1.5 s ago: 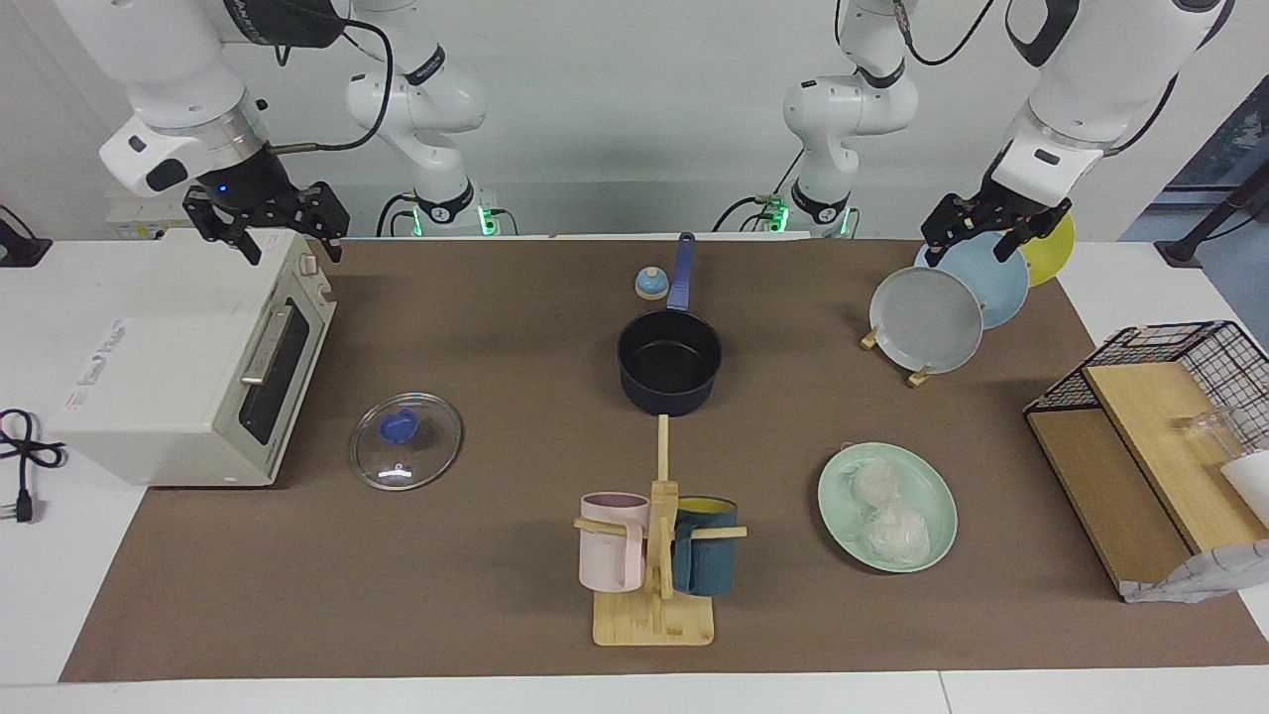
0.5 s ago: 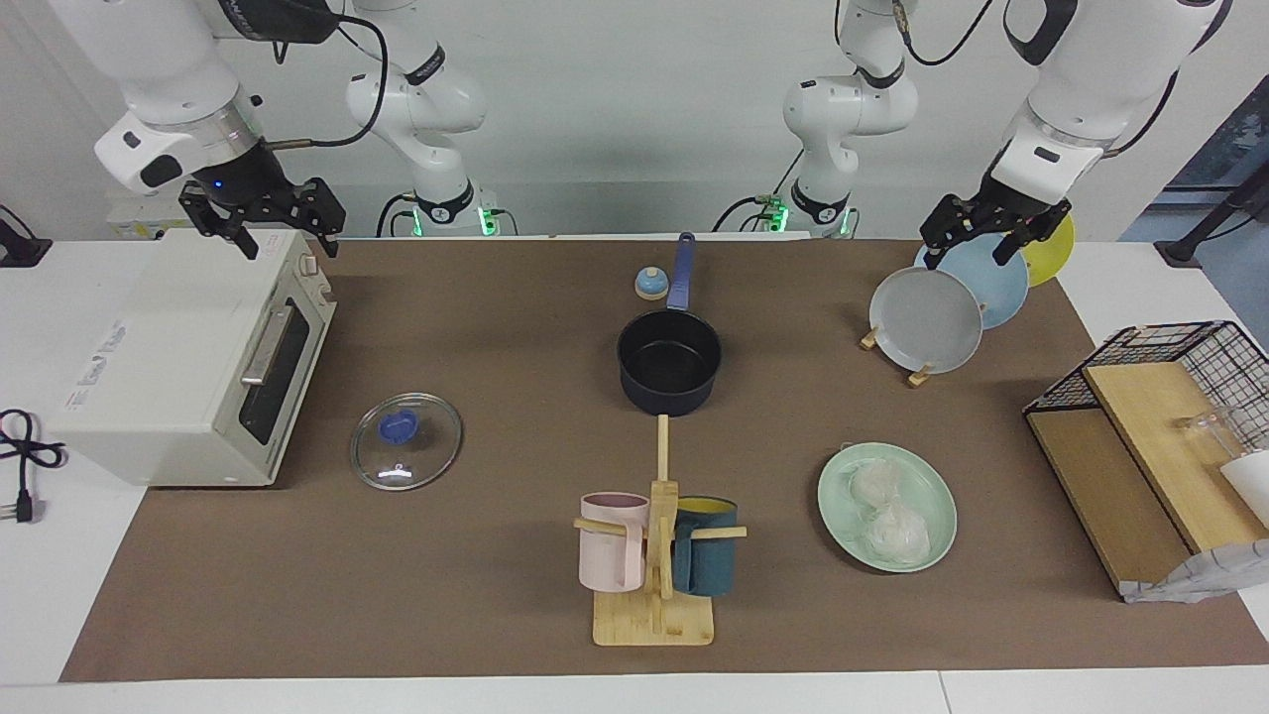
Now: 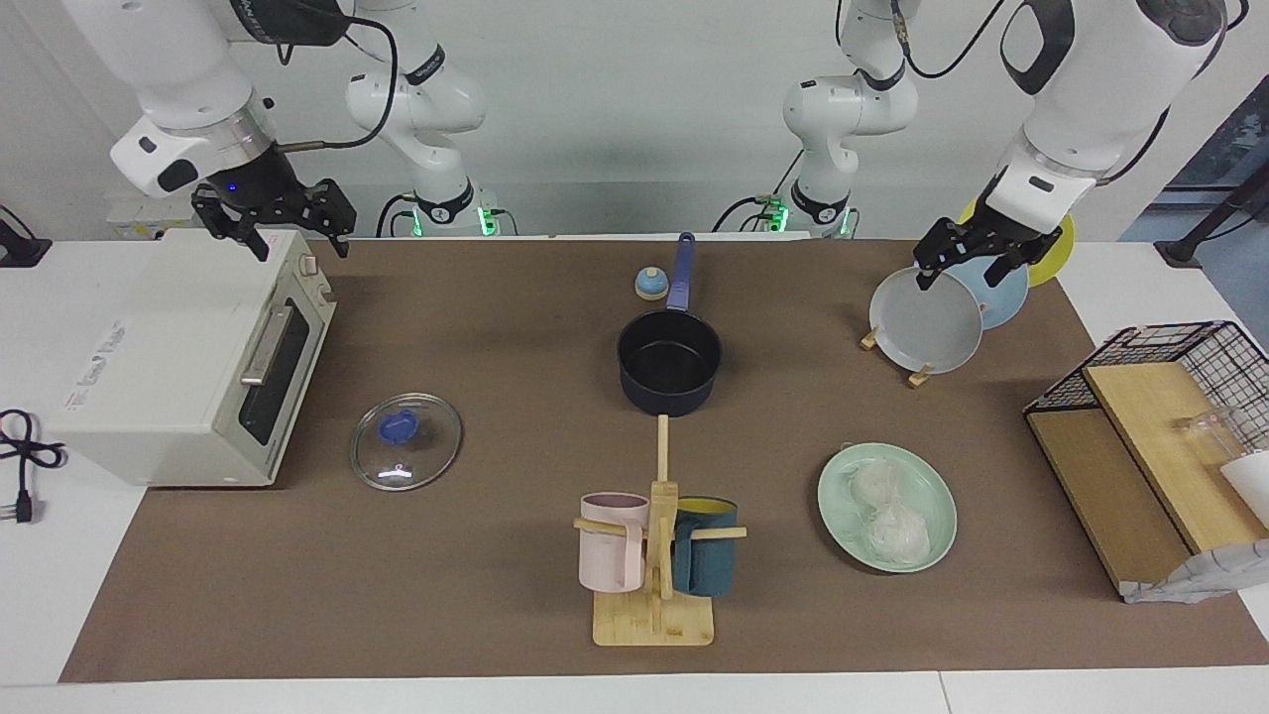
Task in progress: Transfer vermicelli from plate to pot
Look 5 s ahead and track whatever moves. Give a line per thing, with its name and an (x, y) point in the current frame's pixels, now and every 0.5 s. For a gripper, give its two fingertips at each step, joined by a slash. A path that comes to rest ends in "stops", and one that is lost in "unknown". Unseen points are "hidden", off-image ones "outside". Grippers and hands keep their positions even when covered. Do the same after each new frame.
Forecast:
white vermicelli bundle: (890, 514) (890, 514) (890, 514) (890, 514) (890, 514) (890, 515) (897, 509) (902, 463) (755, 324) (695, 328) (677, 360)
robot's left gripper: (926, 286)/(990, 281) (910, 365)/(970, 360) (884, 450)/(941, 446) (869, 488)/(928, 491) (860, 494)/(918, 500) (865, 497)/(904, 501) (886, 493)/(901, 494) (885, 394)/(899, 395) (732, 293)/(745, 293) (667, 317)/(680, 317) (661, 349)/(673, 349)
robot's right gripper: (266, 254)/(340, 252) (283, 278)/(354, 273) (334, 367)/(399, 359) (366, 426)/(425, 417) (367, 434)/(425, 422) (373, 440)/(429, 427) (375, 439)/(428, 425) (373, 438)/(425, 424) stops

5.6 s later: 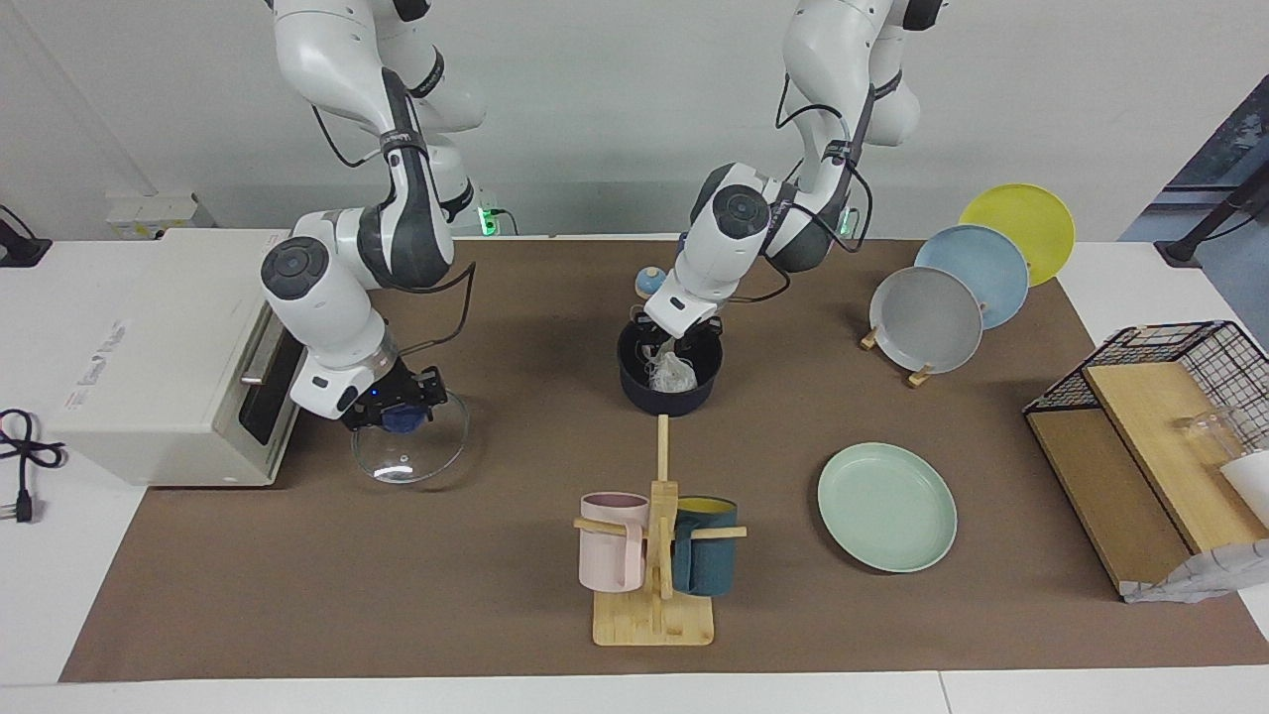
glass lid with blue knob: (410, 436) (434, 424) (530, 384) (625, 348) (670, 355) stops
robot's left gripper: (652, 356)/(672, 357) (713, 321)/(769, 324) (862, 314)/(922, 317) (900, 295)/(965, 296) (926, 282)/(994, 279) (922, 282)/(988, 278) (918, 270)/(984, 266) (913, 273)/(977, 270) (919, 272)/(984, 268) stops
robot's right gripper: (390, 429)/(427, 418) (418, 419)/(455, 406) (555, 359)/(590, 353) (651, 330)/(683, 328) (657, 349)/(688, 348) (657, 348)/(688, 349) (655, 350)/(685, 350) (658, 346)/(689, 347) (651, 345)/(697, 347) (592, 352)/(652, 353) (417, 287)/(490, 286)

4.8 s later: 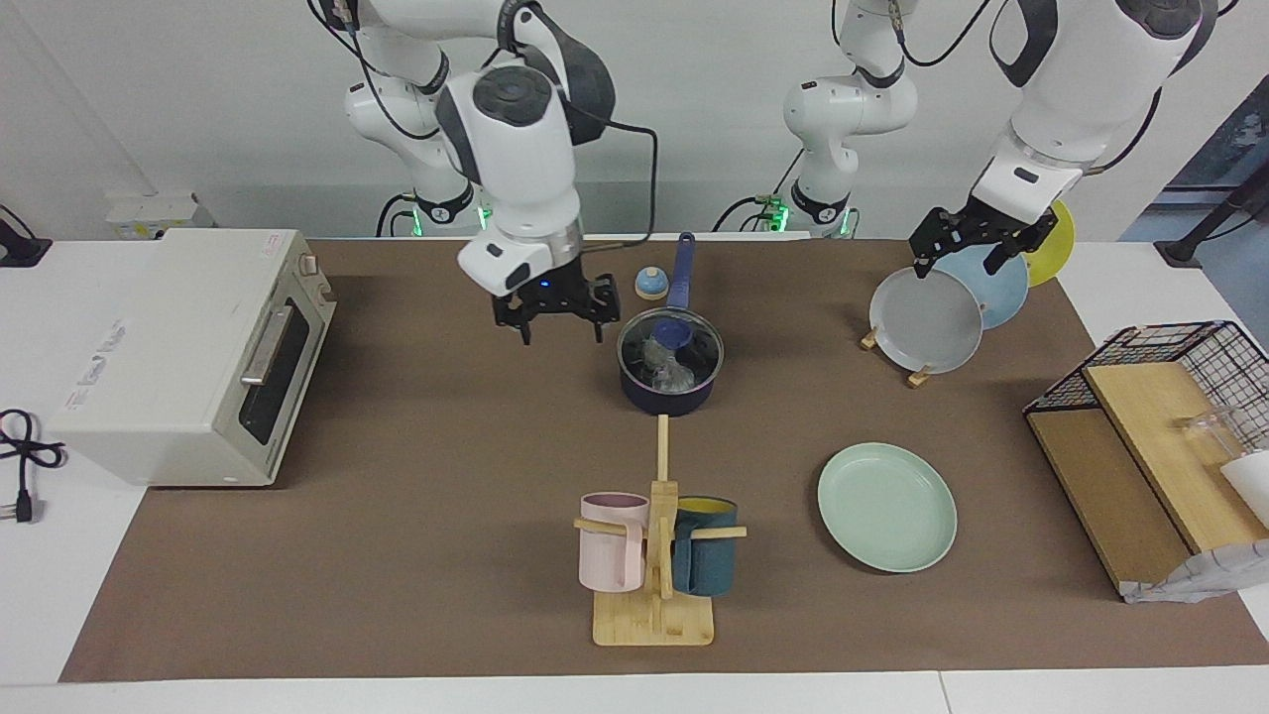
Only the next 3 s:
robot's right gripper: (472, 324)/(541, 322) (374, 251)/(447, 252) (339, 268)/(408, 268) (330, 269)/(399, 270) (319, 265)/(389, 267) (308, 265)/(377, 268) (297, 264)/(367, 268)

